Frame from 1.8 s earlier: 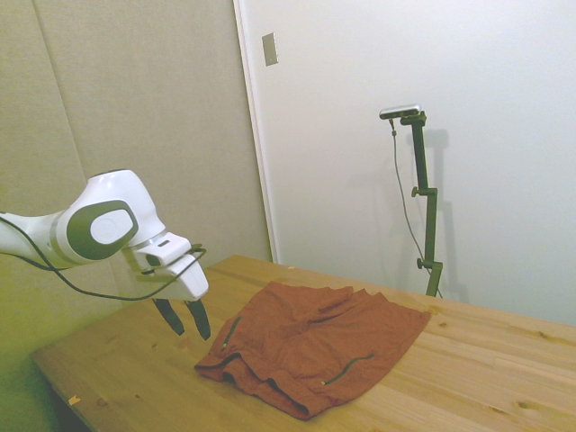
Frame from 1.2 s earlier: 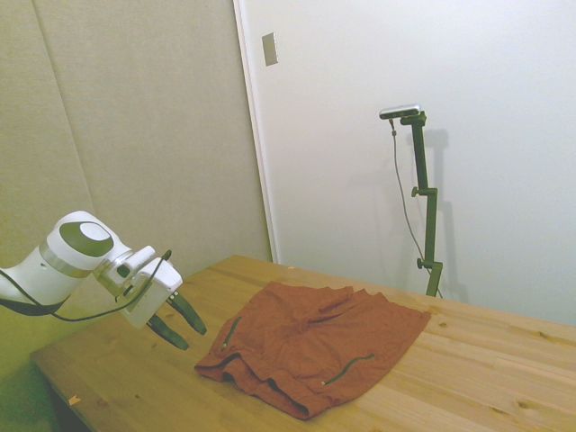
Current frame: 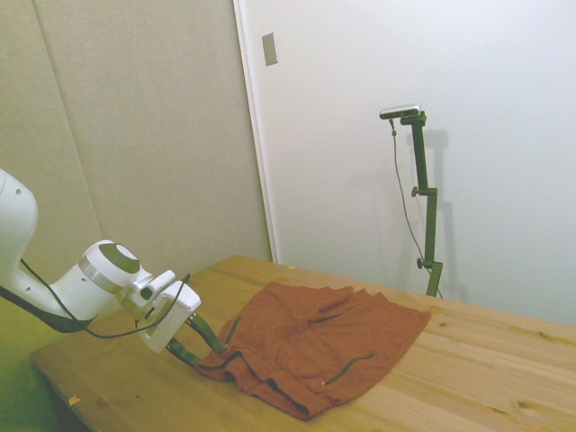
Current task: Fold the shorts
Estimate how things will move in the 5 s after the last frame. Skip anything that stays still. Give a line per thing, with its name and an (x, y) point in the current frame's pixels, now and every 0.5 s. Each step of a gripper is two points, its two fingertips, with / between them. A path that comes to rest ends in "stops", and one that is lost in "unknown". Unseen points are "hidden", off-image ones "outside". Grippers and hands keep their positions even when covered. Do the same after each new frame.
gripper: (220, 350)/(203, 367) (223, 354)/(209, 368) (218, 361)/(212, 367) (206, 352)/(205, 352) (212, 323)/(212, 323) (254, 346)/(254, 346) (300, 394)/(300, 394) (312, 396)/(300, 388) (286, 333)/(262, 340) (240, 316)/(219, 331) (248, 320)/(228, 334)

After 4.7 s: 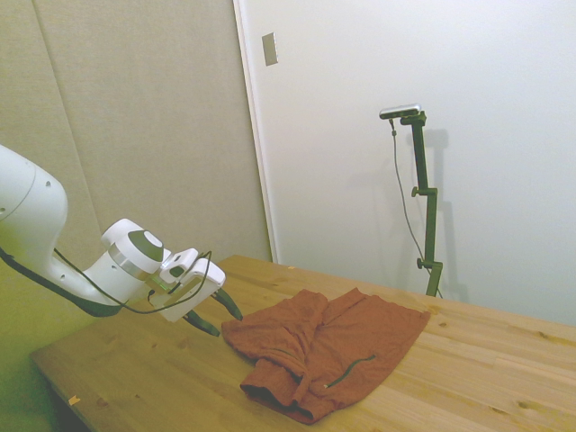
gripper: (239, 317)/(218, 331) (255, 320)/(236, 333) (255, 317)/(235, 330) (251, 310)/(232, 322) (246, 307)/(227, 317) (238, 306)/(219, 315) (253, 310)/(233, 319) (253, 310)/(235, 319) (249, 315)/(240, 319) (246, 319)/(245, 319) (277, 294)/(277, 294)

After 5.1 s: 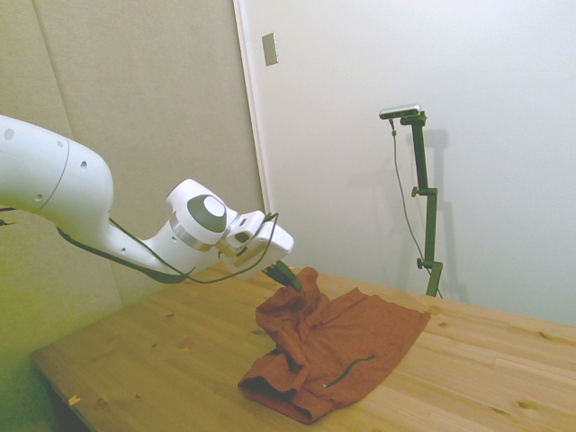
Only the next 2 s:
rust-colored shorts: (328, 347) (336, 351) (338, 353) stops
gripper: (292, 289)/(292, 289) (356, 291)/(356, 291) (394, 276)/(394, 276) (410, 281)/(406, 283) (361, 290)/(342, 292)

